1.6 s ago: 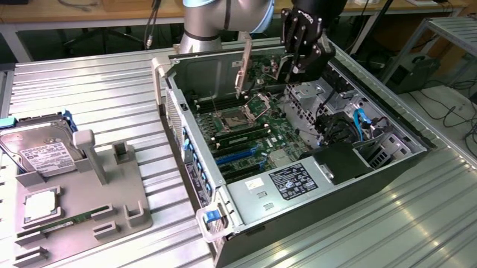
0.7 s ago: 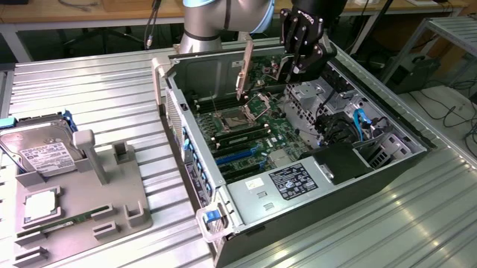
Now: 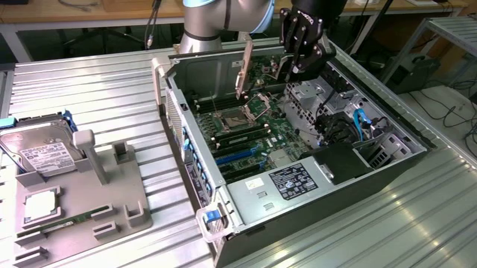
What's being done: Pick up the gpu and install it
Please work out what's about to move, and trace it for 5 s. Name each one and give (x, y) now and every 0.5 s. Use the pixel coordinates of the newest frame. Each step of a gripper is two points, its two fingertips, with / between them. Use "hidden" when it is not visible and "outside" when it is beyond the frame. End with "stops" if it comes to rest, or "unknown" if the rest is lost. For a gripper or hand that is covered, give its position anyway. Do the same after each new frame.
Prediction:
graphics card with metal bracket: (282, 66) (280, 70) (279, 73) (277, 77) (275, 80) (273, 84) (271, 88) (270, 91) (268, 94) (267, 97) (266, 101)
gripper: (286, 73)/(290, 79) (284, 75)/(289, 81) (281, 78)/(285, 84) (279, 81)/(283, 87) (277, 85)/(282, 91) (276, 87)/(281, 93) (275, 90)/(280, 97) (272, 94)/(276, 100) (272, 98)/(276, 105) (270, 100)/(274, 107) (268, 103)/(272, 110)

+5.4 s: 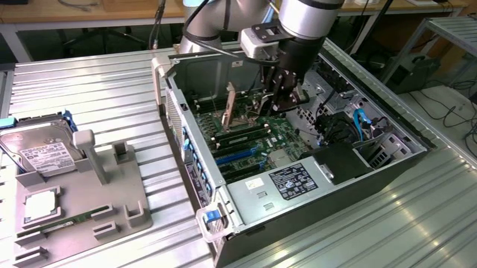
graphics card with metal bracket: (265, 103) (264, 107) (262, 110) (260, 113) (258, 116) (253, 121) (250, 124) (249, 126) (247, 127) (245, 130) (244, 133)
gripper: (267, 106)/(271, 113) (266, 110)/(270, 117) (265, 113)/(269, 119) (263, 115)/(267, 122) (261, 118)/(265, 125) (256, 122)/(260, 128) (253, 125)/(257, 132) (253, 127)/(256, 134) (251, 128)/(255, 135) (249, 130)/(253, 136) (249, 133)/(253, 139)

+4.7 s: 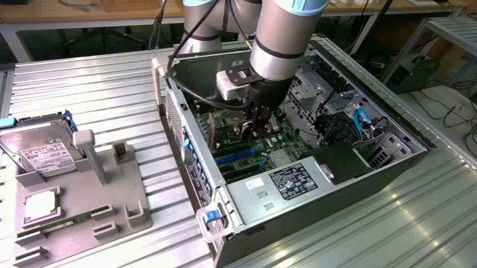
graphics card with metal bracket: (244, 131) (244, 134) (243, 136) (242, 136) (242, 137) (242, 138) (240, 140) (239, 142) stops
gripper: (249, 131)/(253, 137) (249, 133)/(253, 140) (248, 136)/(252, 143) (248, 137)/(251, 143) (248, 138)/(252, 144) (247, 138)/(250, 145) (246, 139)/(249, 146) (244, 141)/(247, 148) stops

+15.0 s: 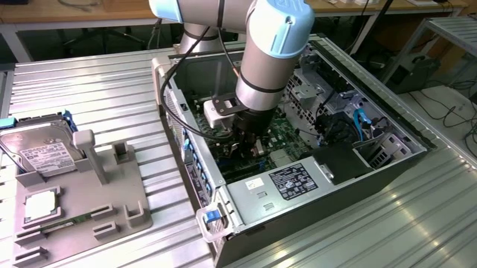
gripper: (236, 152)/(240, 159) (236, 151)/(240, 160) (236, 149)/(241, 158) (238, 141)/(243, 150) (240, 134)/(245, 143) (241, 133)/(246, 141) (244, 137)/(244, 137) stops

